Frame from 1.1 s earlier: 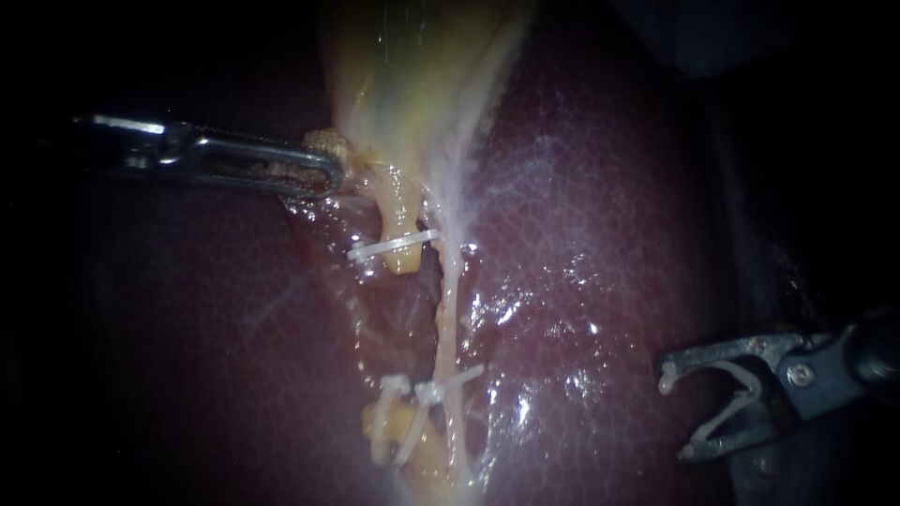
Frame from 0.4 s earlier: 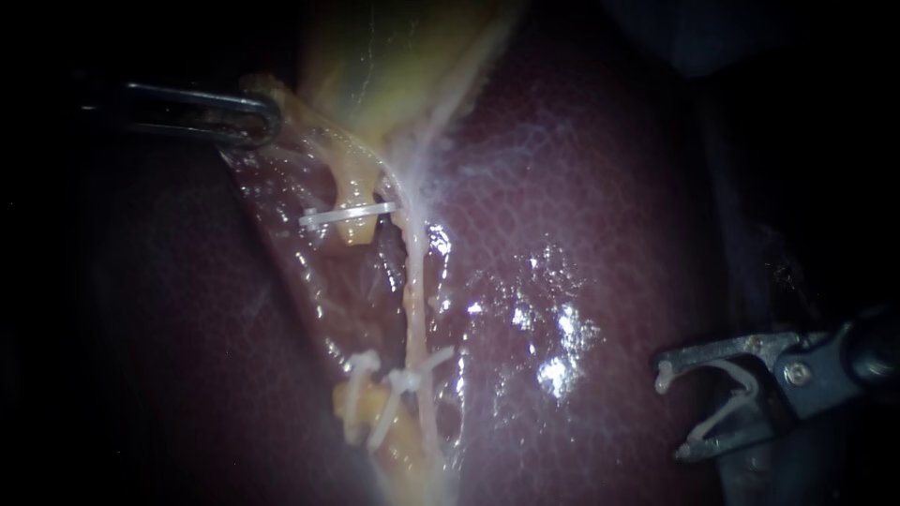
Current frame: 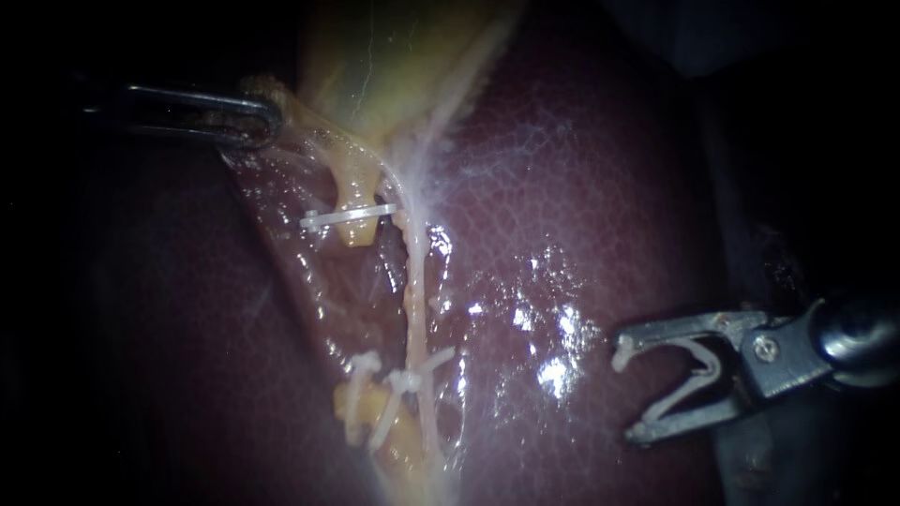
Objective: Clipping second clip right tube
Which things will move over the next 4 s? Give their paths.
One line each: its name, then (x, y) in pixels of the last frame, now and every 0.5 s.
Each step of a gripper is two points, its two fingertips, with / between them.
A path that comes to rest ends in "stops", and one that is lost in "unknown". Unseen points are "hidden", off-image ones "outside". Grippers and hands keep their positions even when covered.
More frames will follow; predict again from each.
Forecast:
white surgical clip: (675, 379) (600, 339) (542, 324) (491, 321) (452, 331) (425, 350) (420, 360) (423, 350) (422, 344)
right gripper: (617, 339)/(629, 440) (545, 301)/(549, 394) (493, 292)/(493, 374) (448, 294)/(443, 363) (412, 308)/(406, 373) (381, 326)/(384, 392) (366, 344)/(377, 399) (366, 348)/(371, 377) (364, 346)/(366, 363)

